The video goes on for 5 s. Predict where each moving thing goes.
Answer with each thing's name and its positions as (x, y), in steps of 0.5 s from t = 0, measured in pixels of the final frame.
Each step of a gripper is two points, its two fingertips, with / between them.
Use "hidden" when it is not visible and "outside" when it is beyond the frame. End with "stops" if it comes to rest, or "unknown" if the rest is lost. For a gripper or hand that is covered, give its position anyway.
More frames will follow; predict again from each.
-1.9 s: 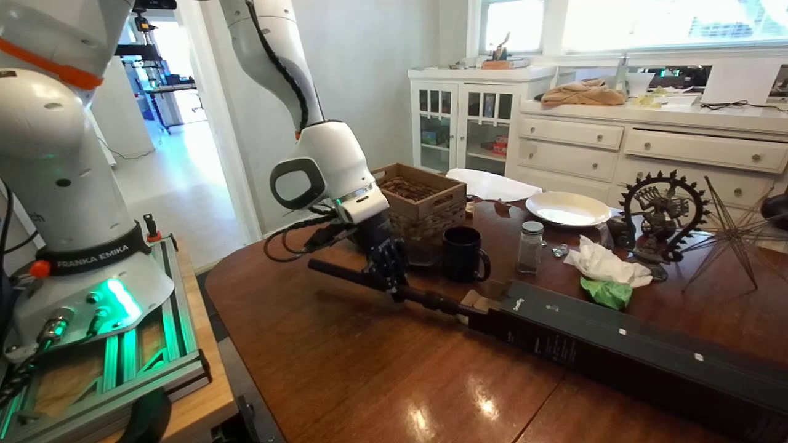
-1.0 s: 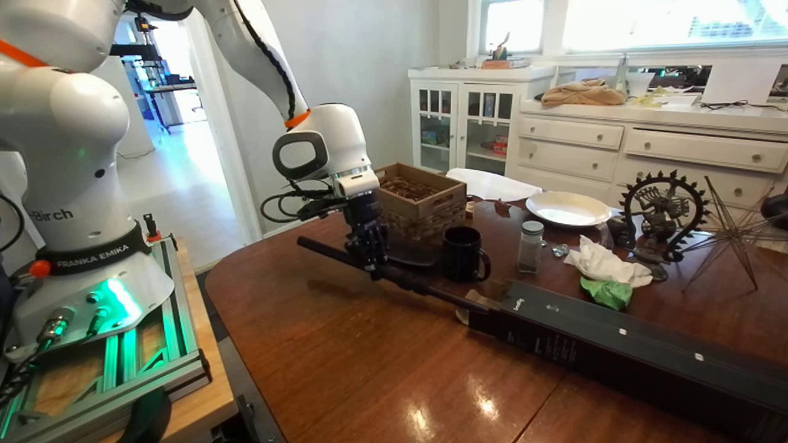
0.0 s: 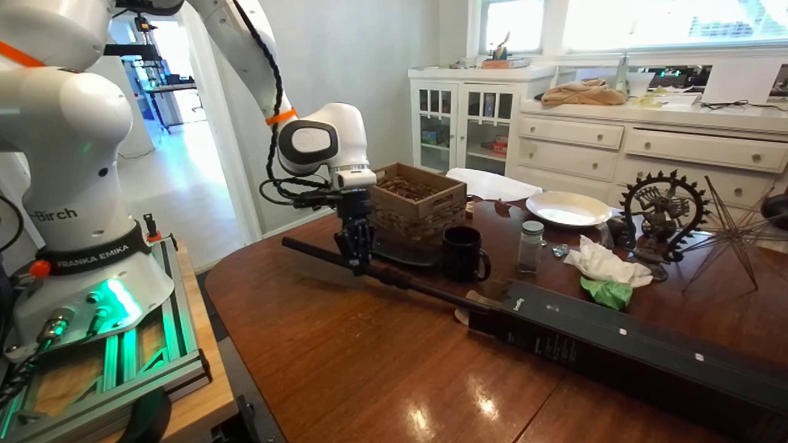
long black rod: (394, 278) (392, 285) (389, 293) (382, 303) (379, 305) (379, 305) (379, 305) (379, 305) (379, 305) (380, 302) (369, 293)
gripper: (358, 275)/(365, 272) (357, 278)/(363, 275) (355, 279)/(365, 275) (356, 275)/(375, 267) (370, 279)/(390, 268) (388, 282)/(406, 267) (393, 298)/(412, 279) (396, 308)/(414, 287) (395, 317)/(409, 297) (398, 314)/(404, 305) (385, 305)/(391, 297)

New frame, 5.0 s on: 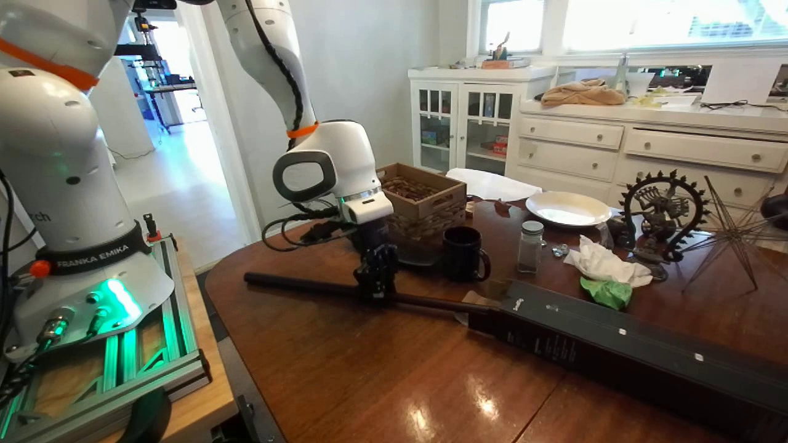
long black rod: (369, 293) (362, 286) (355, 279) (355, 281) (357, 288) (352, 296) (341, 307) (324, 324) (299, 346) (268, 362) (241, 377)
gripper: (385, 305)/(391, 297) (366, 291)/(373, 285) (358, 284)/(366, 280) (357, 290)/(367, 288) (358, 297)/(368, 295) (358, 301)/(368, 299) (352, 300)/(378, 295) (371, 291)/(399, 281) (383, 282)/(411, 268) (387, 270)/(413, 255) (391, 261)/(415, 242)

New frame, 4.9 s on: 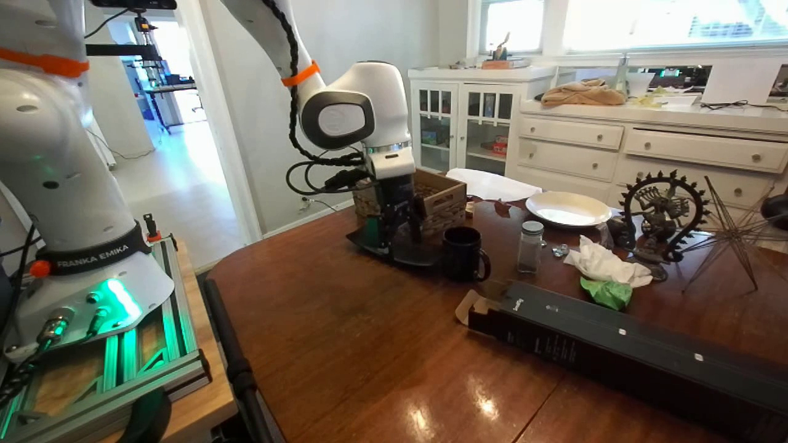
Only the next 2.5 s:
gripper: (391, 262)/(415, 243) (390, 258)/(412, 237) (389, 251)/(407, 228) (384, 235)/(395, 210) (387, 225)/(394, 201) (386, 222)/(388, 200)

